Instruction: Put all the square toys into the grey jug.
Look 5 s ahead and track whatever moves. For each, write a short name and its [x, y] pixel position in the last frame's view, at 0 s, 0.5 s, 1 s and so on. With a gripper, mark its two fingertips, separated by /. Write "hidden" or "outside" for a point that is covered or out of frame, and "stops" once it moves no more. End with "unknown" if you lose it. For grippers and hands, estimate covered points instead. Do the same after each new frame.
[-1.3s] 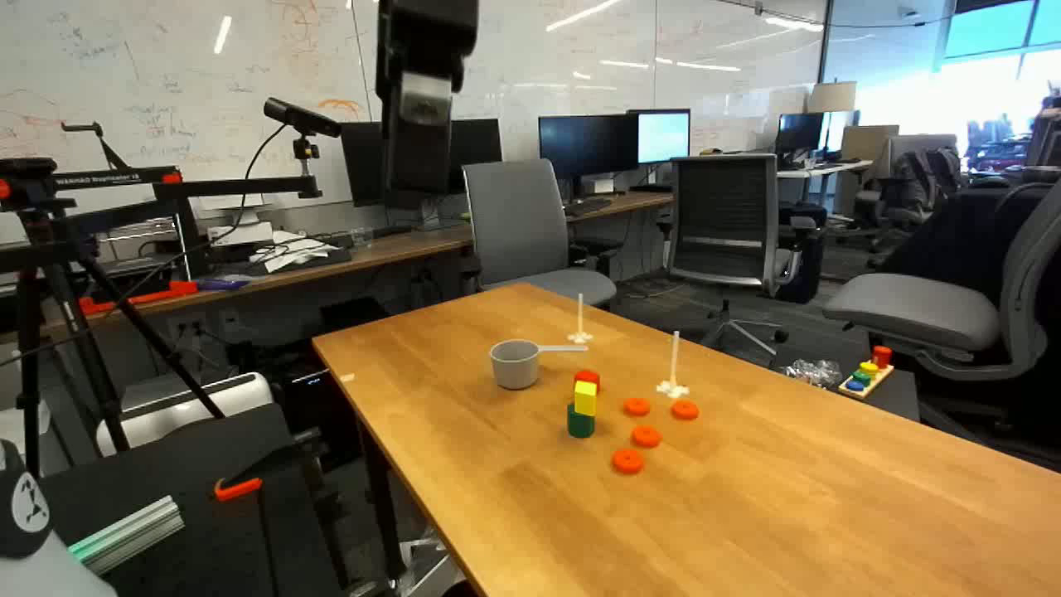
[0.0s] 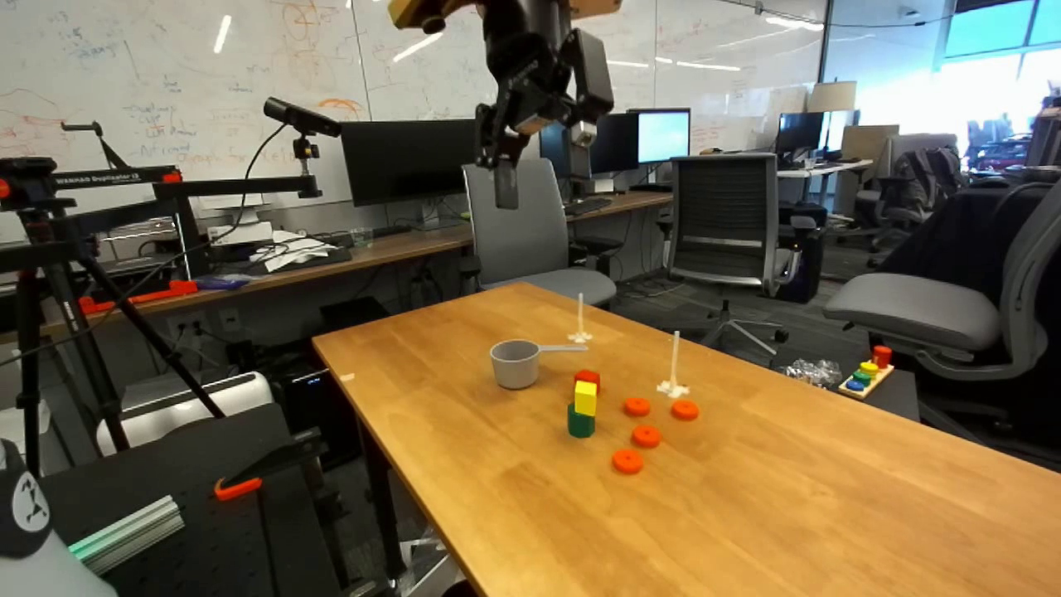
yellow and green block toy: [582, 410] [582, 410] [582, 410] [582, 410] [582, 410] [582, 410] [582, 410] [571, 410] [569, 407] [564, 381] [553, 343]
gripper: [581, 180]/[514, 208] [623, 289]/[552, 302] [617, 338]/[551, 347] [621, 342]/[556, 350] [608, 359]/[550, 364] [607, 391]/[550, 392] [604, 409]/[556, 407] [587, 414]/[561, 412] [584, 414]/[558, 411] [586, 391]/[560, 389] [569, 347]/[544, 347]

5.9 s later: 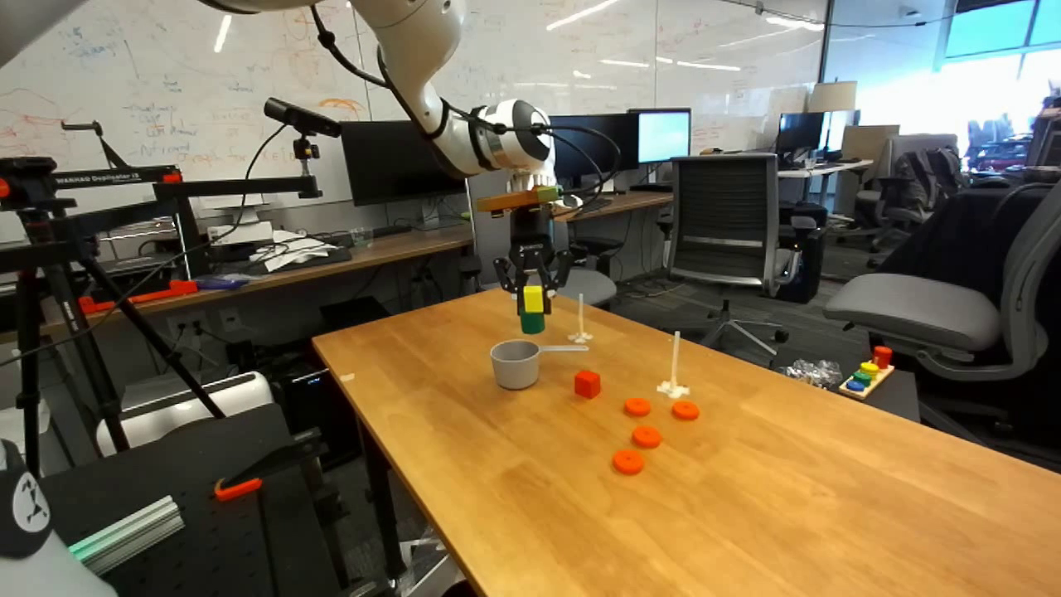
yellow and green block toy: [532, 310] [523, 329] [516, 357] stops
gripper: [548, 313]/[526, 315] [538, 330]/[517, 331] [541, 326]/[506, 330] [553, 315]/[507, 320] [597, 309]/[548, 317] [628, 327]/[574, 334] [626, 367]/[576, 368] [607, 372]/[561, 369] [601, 371]/[556, 367] [605, 377]/[560, 372] [595, 390]/[573, 386]

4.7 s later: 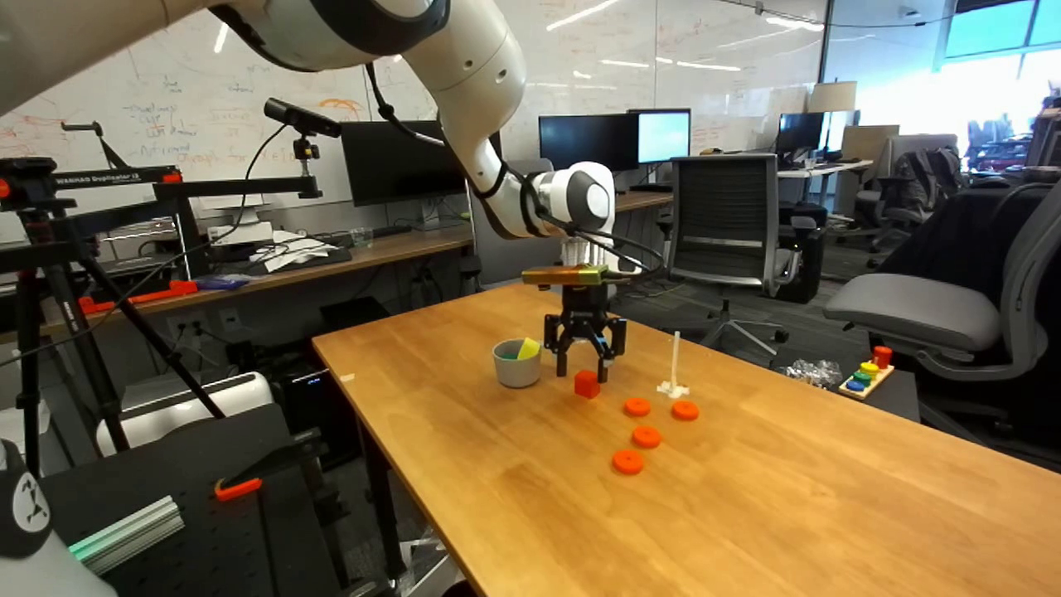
yellow and green block toy: [519, 355] [519, 355] [519, 355] [519, 355] [519, 355] [519, 355] [517, 355] [503, 359] [497, 362] [512, 365] [524, 366]
red cube: [587, 383] [585, 383] [579, 348] [564, 322] [535, 316] [531, 310] [534, 306] [486, 341] [454, 363] [465, 351] [477, 337]
gripper: [603, 382]/[564, 376] [593, 390]/[575, 387] [596, 363]/[578, 360] [572, 324]/[555, 323] [541, 323]/[524, 322] [538, 313]/[521, 313] [547, 309]/[529, 309] [488, 353]/[470, 352] [458, 370]/[440, 369] [466, 363]/[449, 361] [486, 340]/[468, 339]

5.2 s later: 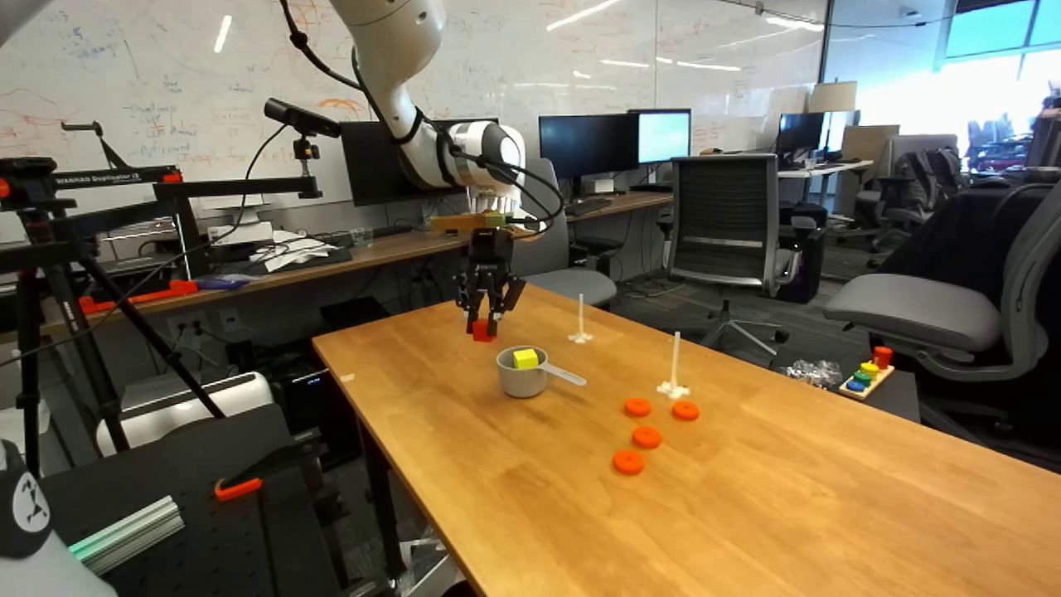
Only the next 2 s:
red cube: [484, 330] [498, 328] [511, 330] [518, 328] [516, 357]
gripper: [492, 335]/[474, 334] [506, 333]/[488, 332] [519, 335]/[501, 334] [527, 332]/[509, 332] [544, 330]/[502, 330]

